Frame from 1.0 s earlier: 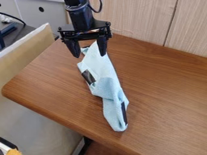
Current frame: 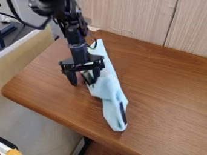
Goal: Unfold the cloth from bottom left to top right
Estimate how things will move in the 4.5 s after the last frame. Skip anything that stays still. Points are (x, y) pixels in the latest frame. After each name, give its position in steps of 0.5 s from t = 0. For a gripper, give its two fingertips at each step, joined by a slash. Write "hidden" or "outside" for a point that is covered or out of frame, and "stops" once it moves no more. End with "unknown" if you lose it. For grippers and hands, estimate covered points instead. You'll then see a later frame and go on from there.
light blue cloth: (105, 84) (105, 85) (109, 84) (119, 84) (132, 87) (135, 89) (136, 90) (134, 89) stops
black robot gripper: (75, 86)/(96, 82) (80, 85)/(91, 83) (93, 79)/(97, 78) (115, 63)/(120, 62) (148, 65)/(154, 64) (161, 78)/(167, 78) (162, 81)/(179, 81) (153, 77)/(177, 77) (146, 58)/(173, 56) (131, 51)/(160, 50)

